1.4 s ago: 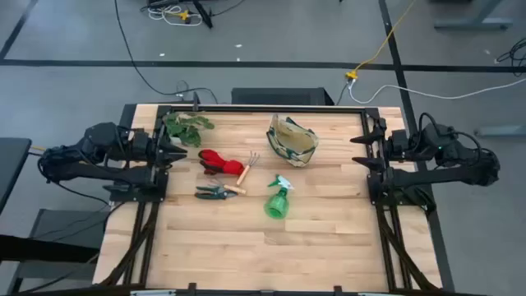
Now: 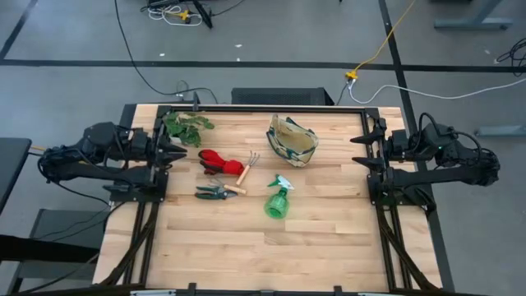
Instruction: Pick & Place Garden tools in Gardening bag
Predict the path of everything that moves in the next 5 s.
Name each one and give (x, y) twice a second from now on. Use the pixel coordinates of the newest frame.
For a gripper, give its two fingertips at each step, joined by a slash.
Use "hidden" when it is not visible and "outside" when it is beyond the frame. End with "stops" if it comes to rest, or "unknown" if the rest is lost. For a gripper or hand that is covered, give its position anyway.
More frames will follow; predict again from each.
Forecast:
robot's left gripper: (188, 151)/(187, 155) (186, 147)/(185, 151) (185, 147)/(185, 151) (185, 147)/(185, 151) (186, 147)/(185, 151) (189, 144)/(189, 147) (194, 140)/(194, 144) (201, 139)/(201, 142) (212, 138)/(213, 141) (218, 147)/(218, 150) (231, 150)/(232, 154)
robot's right gripper: (350, 159)/(348, 141) (350, 158)/(348, 141) (350, 158)/(349, 140) (352, 155)/(351, 137) (358, 149)/(356, 130) (340, 138)/(341, 121) (306, 142)/(310, 127) (291, 155)/(294, 141) (286, 156)/(289, 142) stops

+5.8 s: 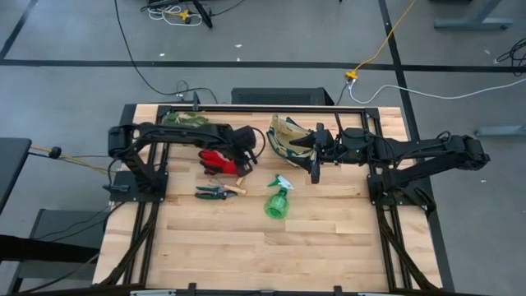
wooden-handled hand rake: (247, 168) (247, 168) (246, 168) (245, 169) (246, 168) (251, 165) (256, 156) (263, 140) (267, 126) (266, 117) (267, 113)
robot's left gripper: (244, 156)/(246, 162) (247, 161)/(250, 166) (246, 164)/(249, 169) (245, 167)/(248, 172) (247, 168)/(248, 171) (260, 166)/(261, 170) (263, 155)/(264, 158) (268, 137)/(269, 141) (273, 124)/(273, 128) (268, 115)/(268, 119) (273, 111)/(273, 115)

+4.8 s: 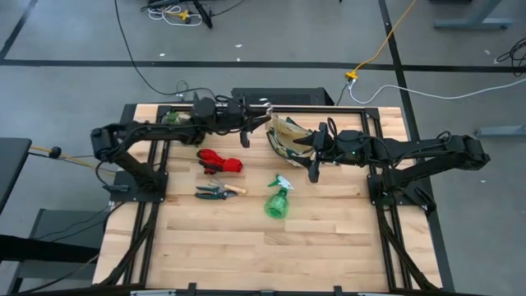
wooden-handled hand rake: (265, 114) (270, 112) (275, 109) (277, 110) (278, 113) (280, 121) (280, 128) hidden hidden hidden hidden
robot's left gripper: (270, 113)/(271, 117) (277, 108)/(277, 112) (280, 108)/(281, 111) (280, 110)/(281, 113) (280, 112)/(281, 115) (280, 120)/(281, 123) (281, 126)/(282, 131) (280, 125)/(281, 131) (277, 119)/(278, 126) (253, 130)/(253, 137) (231, 155)/(231, 162)

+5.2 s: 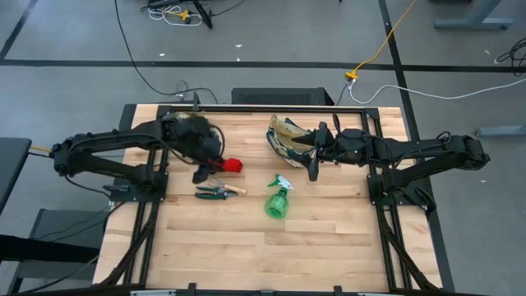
robot's left gripper: (225, 164)/(224, 171) (223, 173)/(221, 180) (222, 185)/(220, 192) (227, 188)/(226, 196) (234, 187)/(233, 194) (238, 186)/(237, 193) (240, 187)/(238, 194) (240, 187)/(240, 191) (241, 187)/(240, 190) (242, 184)/(241, 187) (242, 174)/(242, 177)
robot's right gripper: (287, 154)/(291, 141) (275, 167)/(278, 152) (273, 167)/(276, 153) (273, 167)/(276, 152) (273, 167)/(276, 152) (273, 167)/(276, 152) (273, 167)/(276, 152) (273, 167)/(276, 152) (273, 167)/(276, 152) (273, 164)/(277, 149) (274, 161)/(277, 147)

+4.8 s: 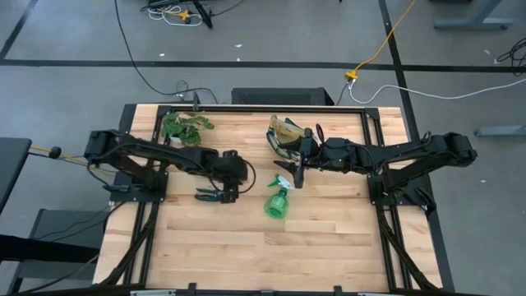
wooden-handled small trowel: hidden (233, 156) (237, 153) (246, 150) (254, 150) (265, 152) (268, 152) (269, 151) (270, 149) (275, 142) (283, 135)
robot's left gripper: (243, 179)/(243, 183) (239, 161)/(240, 165) (242, 146)/(242, 151) (250, 144)/(250, 148) (257, 142)/(257, 147) (268, 145)/(268, 150) (270, 146)/(270, 151) (270, 146)/(270, 150) (269, 143)/(269, 150) (257, 144)/(257, 151) (249, 148)/(249, 155)
robot's right gripper: (274, 161)/(277, 147) (273, 161)/(277, 146) (272, 156)/(276, 141) (267, 155)/(271, 139) (264, 157)/(267, 141) (264, 158)/(267, 141) (264, 155)/(266, 145) (265, 152)/(265, 149) (265, 150)/(266, 148) (272, 139)/(273, 136) (279, 129)/(281, 127)

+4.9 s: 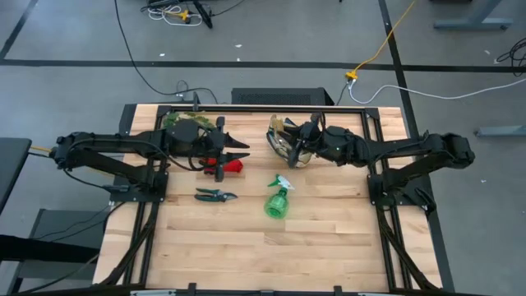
wooden-handled small trowel: (282, 136) (286, 134) (291, 133) (295, 132) (295, 135) (295, 137) (296, 139) hidden hidden hidden hidden
robot's right gripper: (278, 130)/(279, 128) (283, 126)/(285, 124) (289, 126)/(291, 124) (294, 130)/(295, 128) (296, 134)/(298, 132) (297, 137)/(298, 135) (297, 139)/(298, 137) (297, 141)/(299, 138) (296, 141)/(299, 138) (295, 140)/(298, 136) (285, 157)/(287, 152)

